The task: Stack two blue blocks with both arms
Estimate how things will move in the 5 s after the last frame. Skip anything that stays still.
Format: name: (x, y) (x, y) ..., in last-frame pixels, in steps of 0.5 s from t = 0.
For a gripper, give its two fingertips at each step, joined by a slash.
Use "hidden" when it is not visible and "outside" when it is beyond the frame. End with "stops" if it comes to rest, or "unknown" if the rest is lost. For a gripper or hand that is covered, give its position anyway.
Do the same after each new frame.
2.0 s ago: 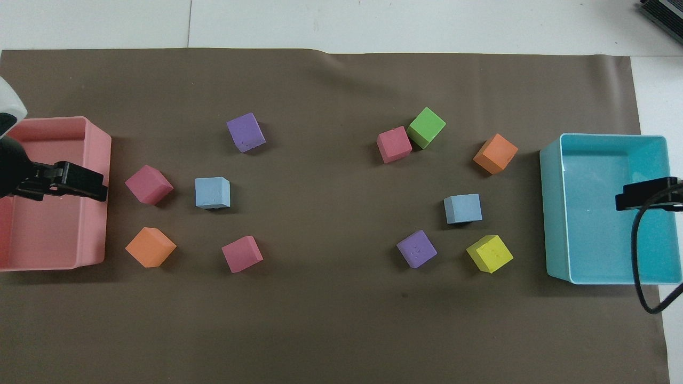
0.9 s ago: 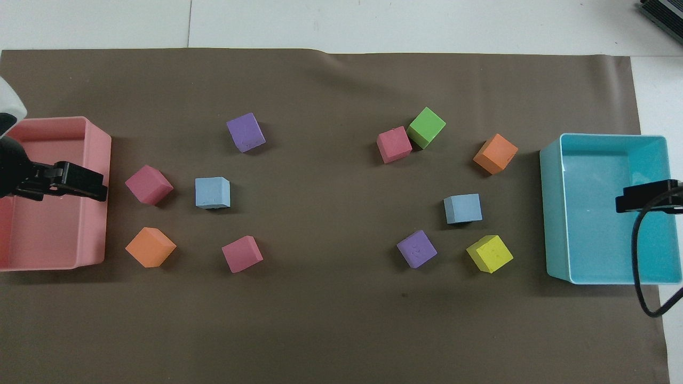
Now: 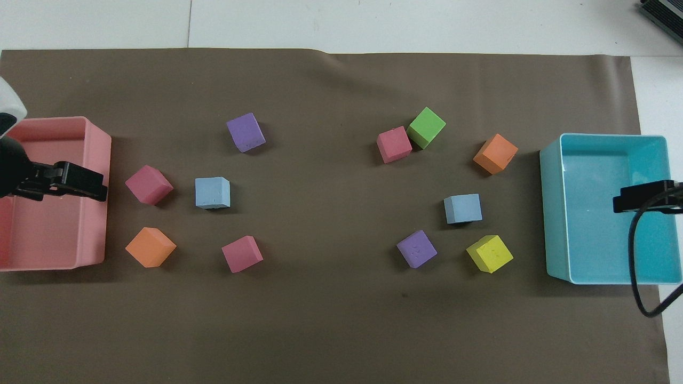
light blue block: (463, 208) (463, 208) (463, 208) (463, 208) (463, 208) (463, 208) (463, 208) (463, 208) (463, 204) (462, 193) (442, 185)
robot's left gripper: (100, 193)/(39, 193) (100, 193)/(39, 193) (100, 193)/(40, 193) (100, 193)/(40, 193) (100, 193)/(40, 193) (103, 193)/(43, 193) (109, 194)/(49, 193) (109, 193)/(49, 192) (139, 185)/(81, 186) (180, 192)/(129, 192) (185, 200)/(135, 200)
robot's right gripper: (676, 205)/(612, 203) (592, 190)/(537, 194) (535, 189)/(488, 195) (506, 198)/(463, 204) (483, 198)/(445, 206) (481, 206)/(446, 215) (488, 208)/(452, 215) (485, 209)/(450, 216) (477, 213)/(454, 216) (478, 200)/(454, 204) (454, 191)/(428, 195)

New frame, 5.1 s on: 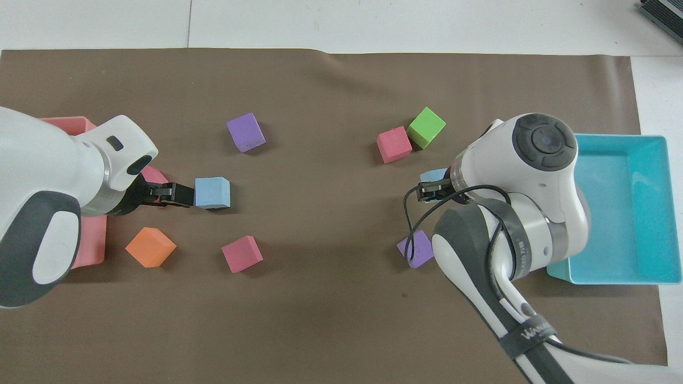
light blue block: (439, 185) hidden hidden hidden hidden hidden hidden hidden (326, 209) stops
robot's left gripper: (185, 200)/(135, 200) (186, 199)/(136, 199) (193, 201)/(144, 200) (193, 200)/(144, 200) (196, 198)/(149, 198) (202, 194)/(156, 195) (218, 191)/(175, 192) (220, 188)/(178, 188) (223, 186)/(183, 186) stops
robot's right gripper: (450, 191)/(423, 194) (390, 198)/(363, 198) (344, 201)/(320, 201) (336, 212)/(312, 211) (338, 215)/(314, 214) (339, 216)/(315, 215) (343, 216)/(305, 216) (350, 196)/(308, 194) (399, 177)/(353, 176) (406, 174)/(381, 176) (383, 191)/(383, 191)

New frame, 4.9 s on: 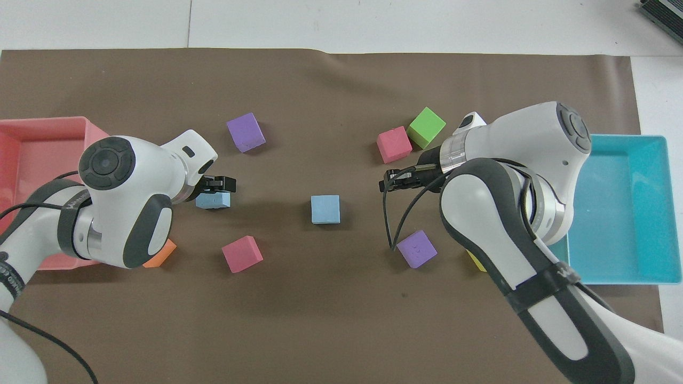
light blue block: (212, 193) (212, 193) (212, 193) (212, 193) (212, 193) (224, 187) (264, 195) (290, 203) hidden hidden hidden
robot's left gripper: (226, 186)/(187, 186) (230, 187)/(192, 187) (231, 188)/(193, 189) (229, 188)/(198, 189) (225, 188)/(202, 188) (233, 180)/(208, 182) (275, 186)/(249, 190) (307, 198)/(281, 201) (328, 198)/(302, 202) (329, 196)/(305, 199) (334, 192)/(309, 194)
robot's right gripper: (384, 190)/(383, 190) (367, 193)/(366, 193) (360, 193)/(360, 193) (353, 202)/(353, 202) stops

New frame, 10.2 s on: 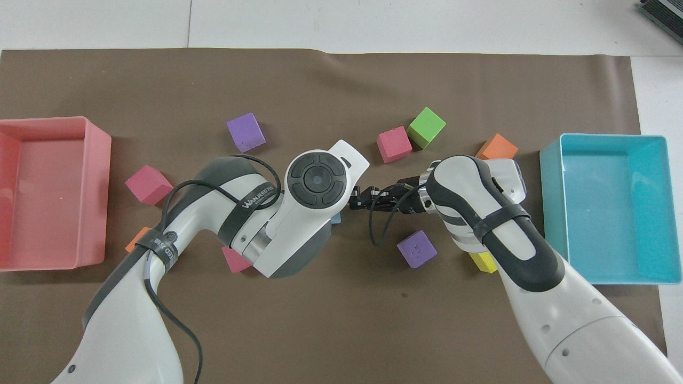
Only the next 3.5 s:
robot's left gripper: (342, 197)/(301, 200) (325, 180)/(280, 184) (231, 164)/(178, 165) (165, 173)/(108, 175) (119, 186)/(59, 188) (113, 191)/(51, 192) (106, 209)/(42, 209) (104, 210)/(40, 210)
robot's right gripper: (352, 205)/(352, 204) (357, 203)/(357, 203) (385, 190)/(374, 188) (452, 177)/(415, 175) (517, 165)/(474, 165) (599, 171)/(548, 168) (646, 173)/(587, 170) outside/(632, 186)

